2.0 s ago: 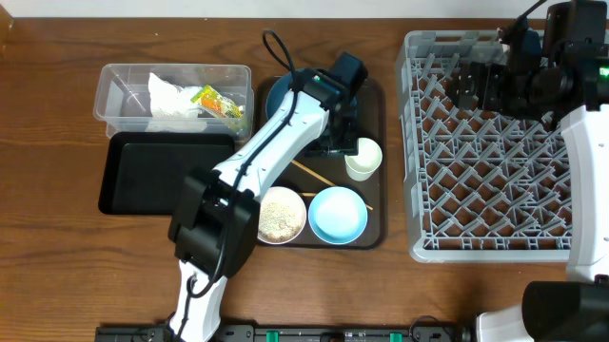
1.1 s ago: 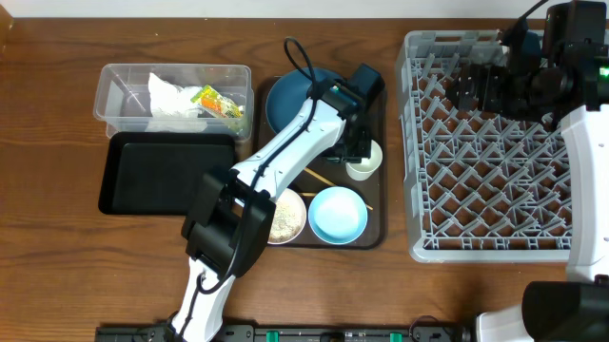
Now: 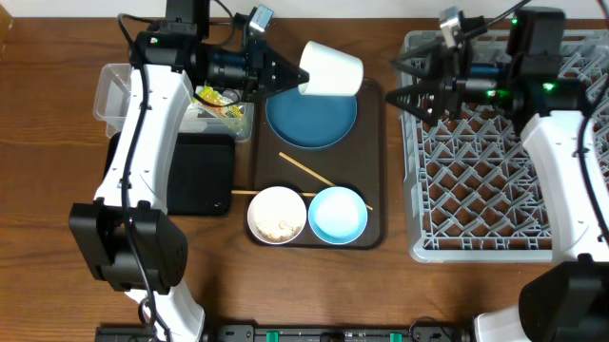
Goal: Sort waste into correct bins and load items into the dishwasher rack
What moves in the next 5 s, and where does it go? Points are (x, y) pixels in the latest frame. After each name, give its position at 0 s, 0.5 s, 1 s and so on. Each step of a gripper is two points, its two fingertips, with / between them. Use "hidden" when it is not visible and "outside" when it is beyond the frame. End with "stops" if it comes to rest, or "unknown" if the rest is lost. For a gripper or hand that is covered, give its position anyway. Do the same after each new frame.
white cup: (331, 70) (344, 72) (353, 76) (395, 70) (441, 107) (455, 157) (450, 186) (444, 200) (440, 203) stops
robot's left gripper: (308, 77)/(308, 76) (324, 79)/(324, 79) (332, 84)/(332, 83) (329, 88)/(334, 82) (283, 88)/(300, 86) (265, 90)/(283, 91) (262, 92)/(280, 92) (262, 92)/(280, 92) (249, 87)/(268, 87) (205, 75)/(243, 72) (198, 75)/(239, 73)
robot's right gripper: (386, 97)/(388, 66) (366, 101)/(364, 60) (354, 95)/(352, 70) (387, 69)/(393, 59) (449, 102)/(472, 109) (445, 161)/(472, 165) (436, 185)/(461, 189) (428, 180)/(476, 189) (397, 88)/(439, 92) (338, 107)/(366, 109) (353, 119)/(355, 119)

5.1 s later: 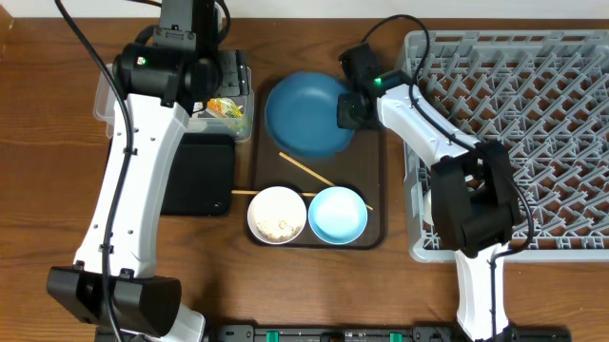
dark blue plate: (310, 114) (328, 101) (462, 51) hidden hidden hidden hidden hidden (585, 90) stops
robot's right gripper: (354, 120)/(354, 120) (369, 108)/(369, 108) (561, 38)/(561, 38) outside outside outside outside outside (594, 62)/outside (570, 41)/outside outside

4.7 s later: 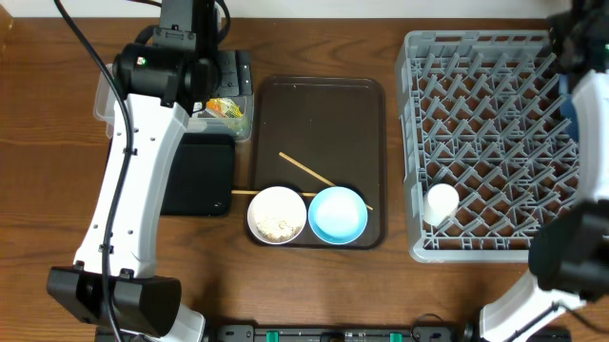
light blue bowl: (338, 216) (338, 216) (338, 216) (338, 216) (337, 217) (336, 218) (341, 191) (378, 111) (453, 48) (459, 51) (435, 85)
robot's right gripper: (577, 13)/outside (494, 21)/(548, 11) (390, 81)/(431, 69) (342, 127)/(373, 116) (336, 165)/(361, 157) (343, 200)/(352, 196) (354, 198)/(354, 198) (400, 109)/(400, 109) (503, 24)/(503, 24) (486, 38)/(486, 38) (440, 69)/(468, 41)

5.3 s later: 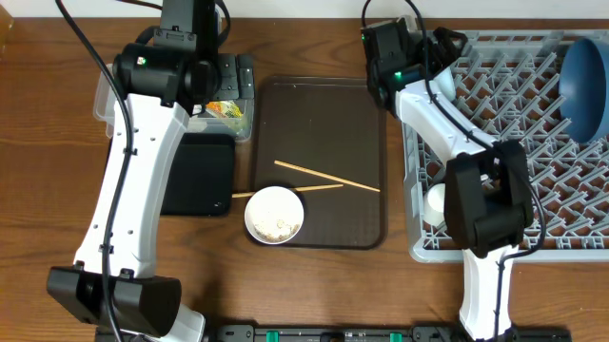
pinkish white bowl: (274, 216) (274, 216) (274, 216) (274, 216) (274, 216) (274, 216) (274, 216) (273, 213) (271, 205) (266, 205) (237, 187)
rice: (274, 223) (274, 223) (274, 223) (274, 223) (274, 223) (274, 223) (274, 223) (274, 221) (272, 214) (266, 213) (236, 195)
wooden chopstick: (287, 191) (287, 191) (287, 191) (287, 191) (287, 191) (287, 191) (287, 191) (288, 188) (289, 177) stops
robot's left gripper: (190, 80)/(244, 78) (190, 80)/(244, 78) (190, 80)/(244, 78) (190, 79)/(243, 78) (208, 99)/(252, 97) (280, 163)/(312, 162) (291, 190)/(314, 189) (296, 194)/(303, 193) (298, 199)/(299, 199) (301, 198)/(302, 198) (255, 171)/(256, 170)
robot's right gripper: (433, 64)/(464, 38) (419, 46)/(471, 25) (344, 96)/(381, 84) (307, 152)/(336, 146) (319, 148)/(349, 147) (402, 73)/(437, 78) (405, 78)/(439, 82) (406, 81)/(440, 85) (409, 84)/(443, 87) stops

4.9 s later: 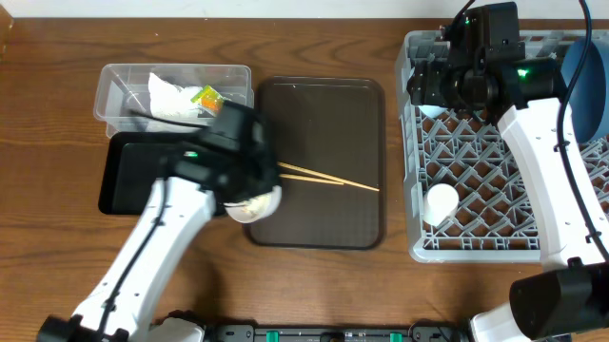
pinkish white bowl: (251, 193) (210, 169) (188, 148) (178, 146) (177, 147) (177, 147) (177, 147) (180, 147) (207, 163) (268, 184) (289, 197)
rice: (251, 200) (207, 185) (183, 176) (181, 180) stops
robot's left gripper: (269, 177)/(270, 177) (198, 154)/(199, 153) (177, 134)/(176, 133) (159, 132)/(159, 131) (159, 131)/(158, 131) (159, 131)/(158, 131) (159, 131)/(158, 131) (161, 130)/(161, 129) (224, 154)/(225, 153) (294, 183)/(295, 183) (308, 195)/(313, 195)

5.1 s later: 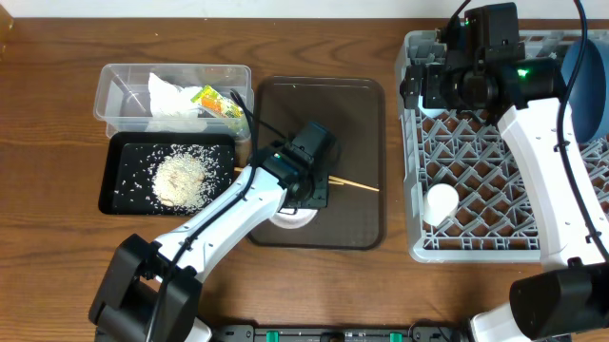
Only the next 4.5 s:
pinkish white bowl: (291, 199) (293, 198) (294, 197) (294, 194) (347, 141) (479, 88) (493, 98) (472, 122) (451, 147) hidden
wooden chopstick: (289, 177) (289, 177) (289, 177) (291, 171) (294, 165) stops
robot's left gripper: (306, 195)/(317, 196) (284, 181)/(304, 181) (211, 167)/(238, 162) (180, 167)/(207, 158) (157, 172)/(197, 154) stops
robot's right gripper: (402, 88)/(451, 89) (381, 97)/(424, 95) (311, 165)/(337, 159) (320, 185)/(320, 185) (364, 140)/(364, 140) (521, 121)/(521, 121) (495, 117)/(495, 117) (470, 118)/(470, 118) (441, 137)/(462, 120) (406, 108)/(456, 93)

